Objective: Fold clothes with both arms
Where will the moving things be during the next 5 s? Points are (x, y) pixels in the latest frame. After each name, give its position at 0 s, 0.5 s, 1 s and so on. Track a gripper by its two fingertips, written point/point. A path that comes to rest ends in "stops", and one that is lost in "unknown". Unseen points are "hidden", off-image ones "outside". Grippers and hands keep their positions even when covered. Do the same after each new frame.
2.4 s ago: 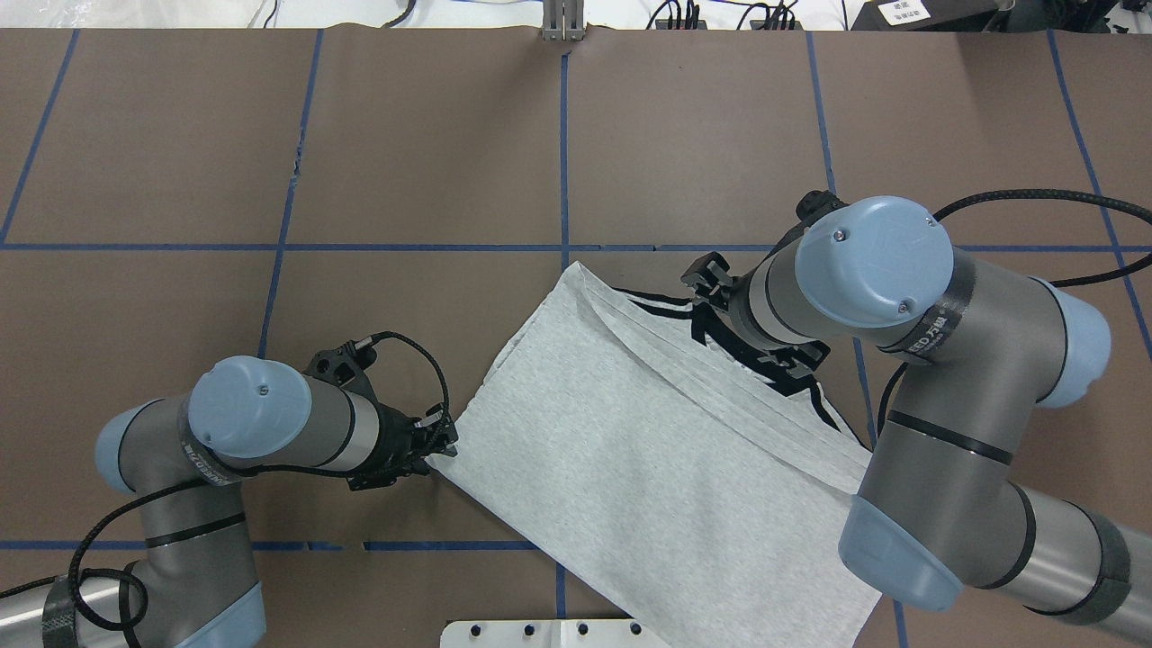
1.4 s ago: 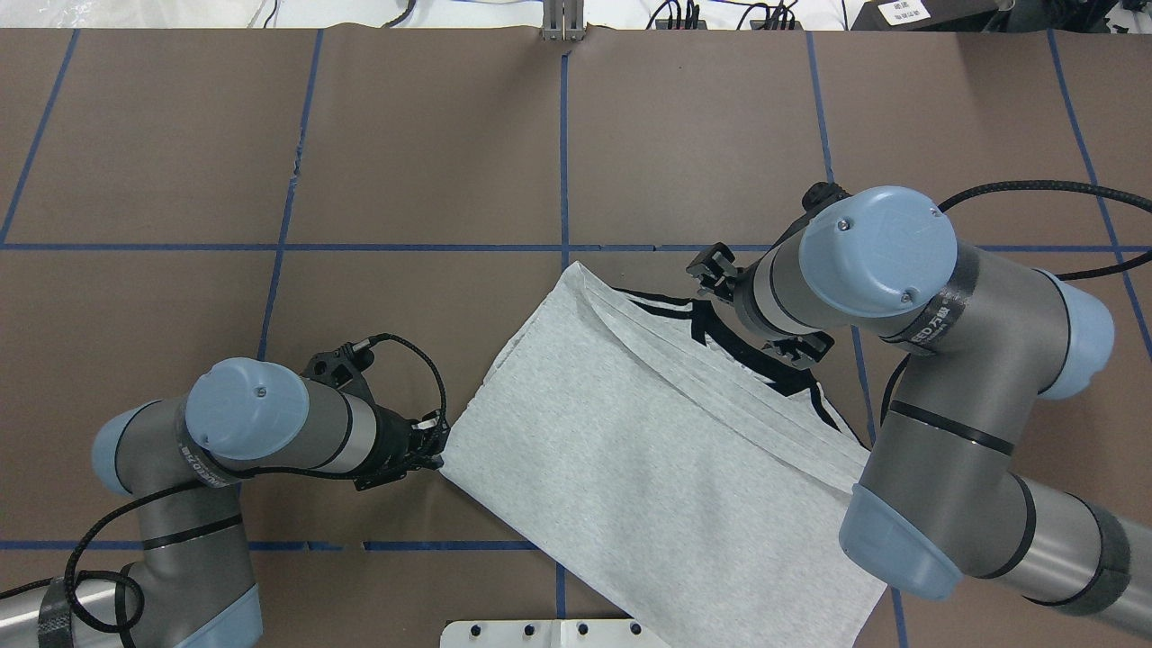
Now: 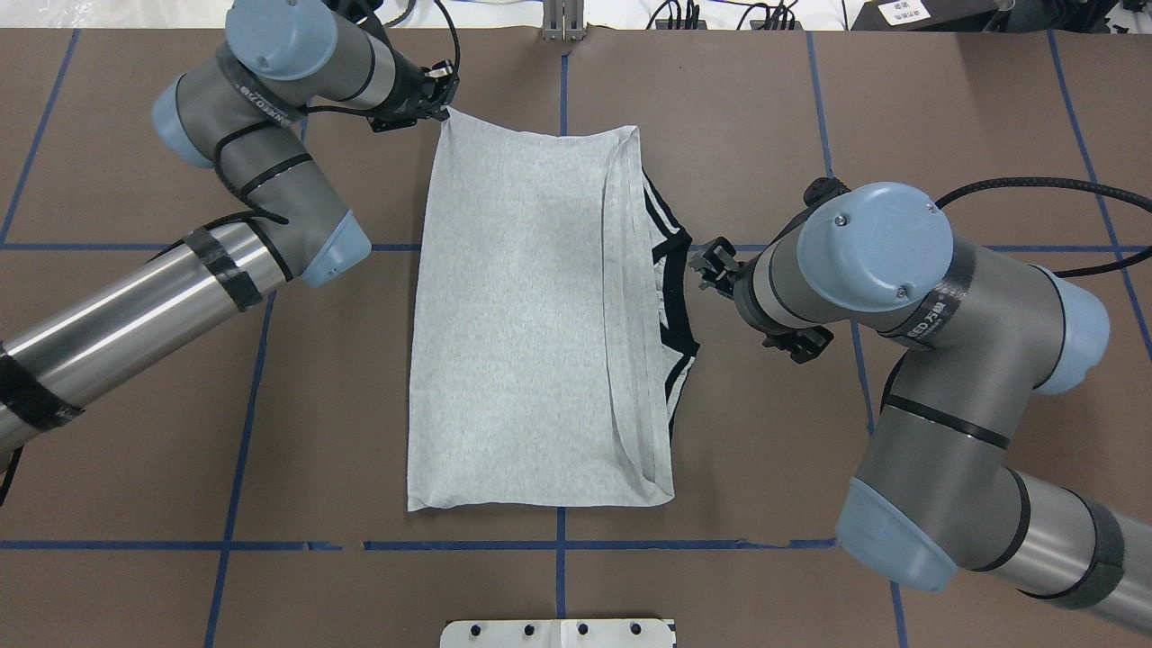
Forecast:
robot's left gripper: (442, 115)/(443, 115) (443, 99)/(465, 86) (413, 115)/(448, 93) (396, 127)/(432, 105) stops
robot's right gripper: (708, 286)/(766, 338) (695, 287)/(754, 337) (631, 354)/(699, 381) (582, 419)/(653, 423) (601, 440)/(669, 429) (674, 433)/(740, 418) (696, 416)/(765, 397) (629, 404)/(701, 414) (593, 414)/(649, 457) (600, 430)/(646, 479) (610, 438)/(657, 488)

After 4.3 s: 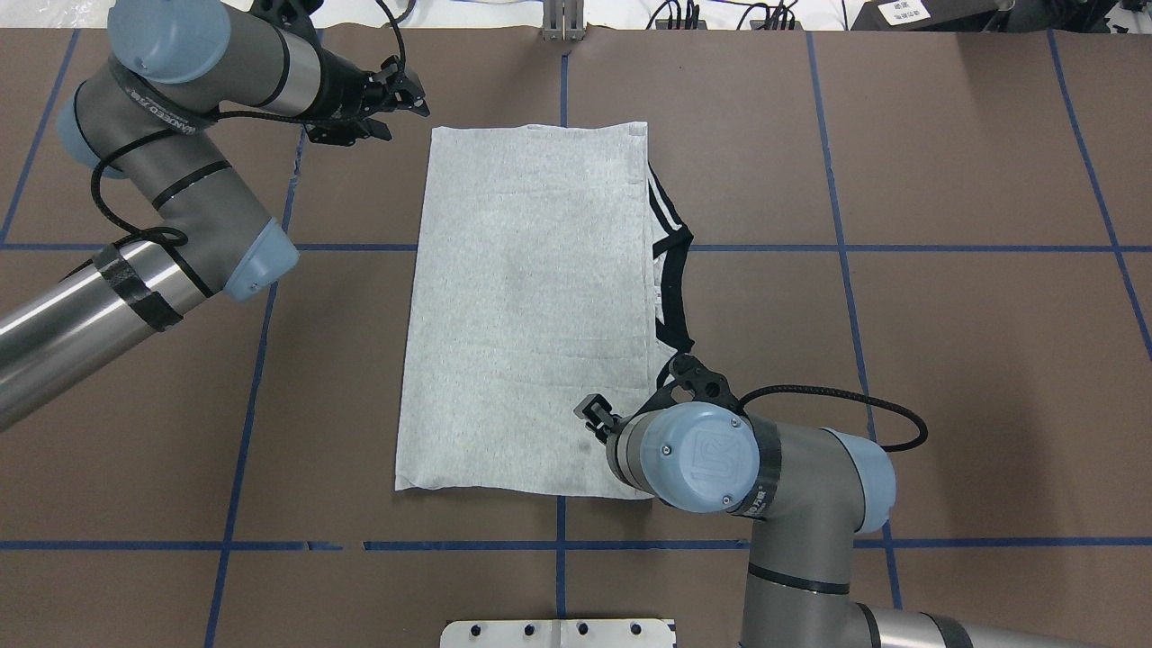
robot's left gripper: (390, 132)/(425, 110) (392, 129)/(428, 107) (393, 129)/(428, 106) (392, 129)/(427, 106) (392, 128)/(428, 105) (391, 128)/(426, 105) (387, 130)/(422, 107) (381, 161)/(415, 136) (412, 333)/(446, 302) (409, 470)/(444, 439) (404, 498)/(441, 467)
robot's right gripper: (594, 425)/(642, 472) (607, 435)/(653, 485) (609, 442)/(656, 492) (610, 447)/(648, 487) (623, 460)/(633, 471) (623, 437)/(626, 442) (617, 423)/(620, 427) (620, 422)/(623, 427) (622, 427)/(625, 431) (626, 435)/(629, 439) (628, 437)/(630, 441)

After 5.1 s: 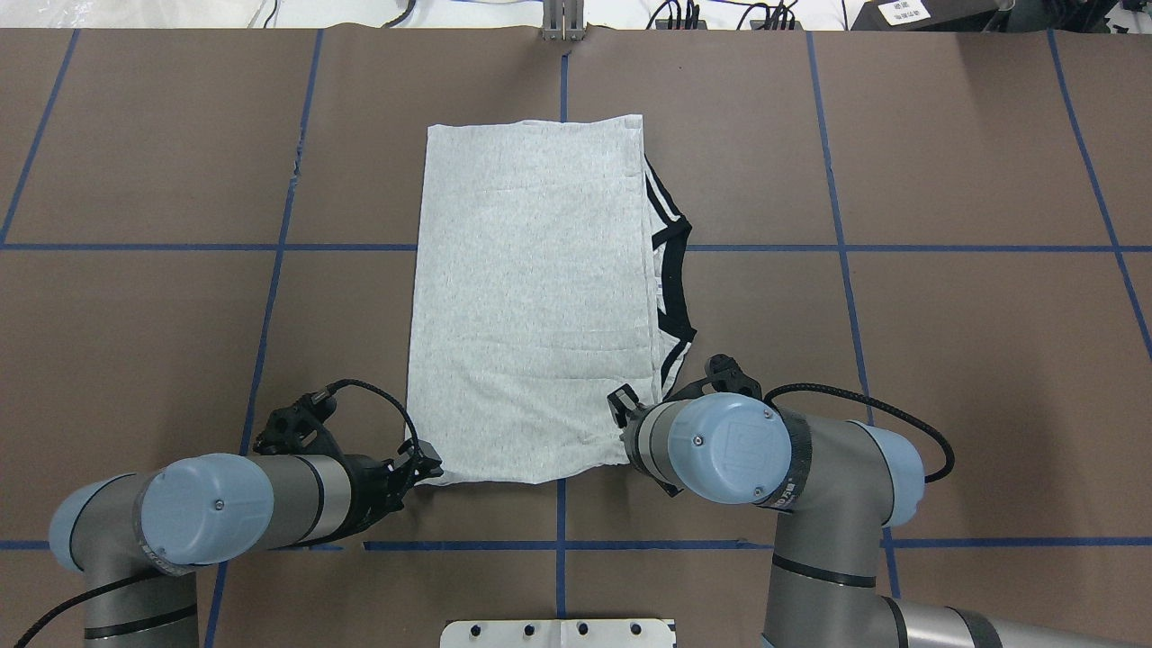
grey shirt with black stripes: (540, 301) (540, 301) (540, 301) (540, 301) (543, 307) (546, 314) (552, 306) (560, 288) stops
robot's left gripper: (404, 499)/(440, 468) (403, 498)/(439, 468) (406, 491)/(435, 466) (422, 475)/(424, 473) (413, 494)/(415, 492) (413, 470)/(414, 468) (418, 342)/(420, 341) (425, 264)/(426, 263) (413, 238)/(415, 237) (413, 235)/(414, 234) (411, 227)/(413, 226)
robot's right gripper: (628, 437)/(630, 441) (627, 437)/(630, 441) (626, 437)/(629, 441) (626, 436)/(629, 441) (648, 477)/(651, 482) (666, 435)/(669, 440) (658, 319)/(661, 325) (653, 257)/(655, 262) (627, 224)/(629, 229) (620, 208)/(622, 212) (624, 210)/(627, 214)

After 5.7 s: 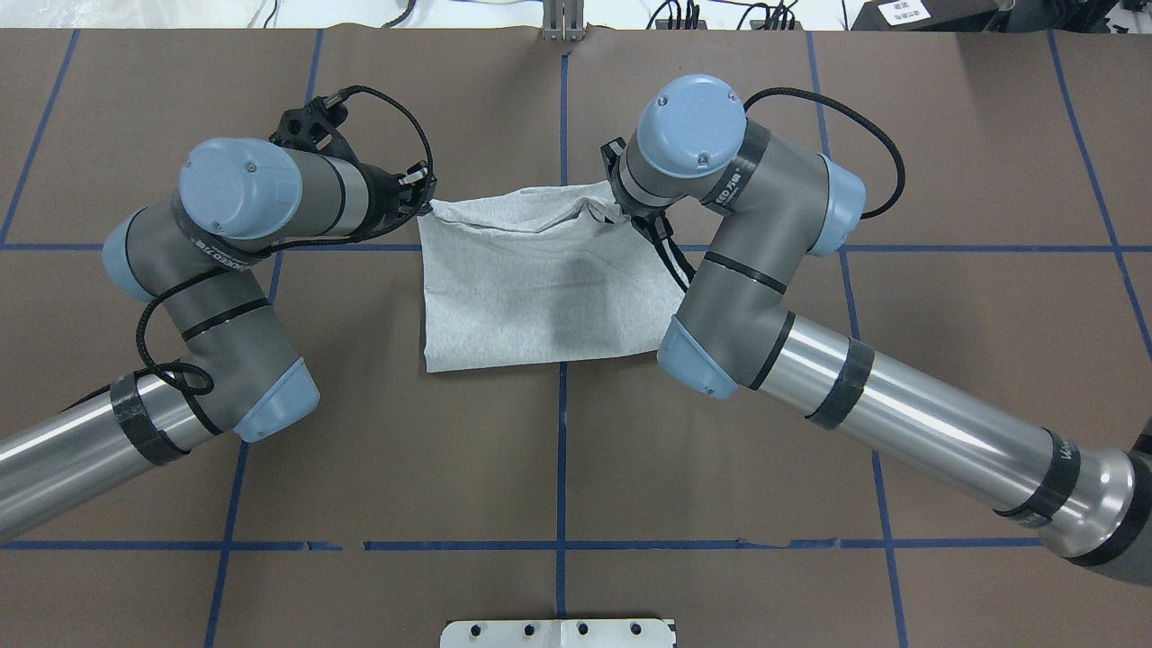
robot's left gripper: (423, 206)/(425, 204) (381, 183)/(409, 164) (298, 147)/(358, 134) (94, 95)/(155, 120) outside outside outside outside outside stops
robot's right gripper: (623, 204)/(626, 209) (635, 123)/(661, 161) (713, 85)/(761, 129) (907, 81)/(968, 105) (1077, 141)/(1141, 143) outside outside outside outside outside outside

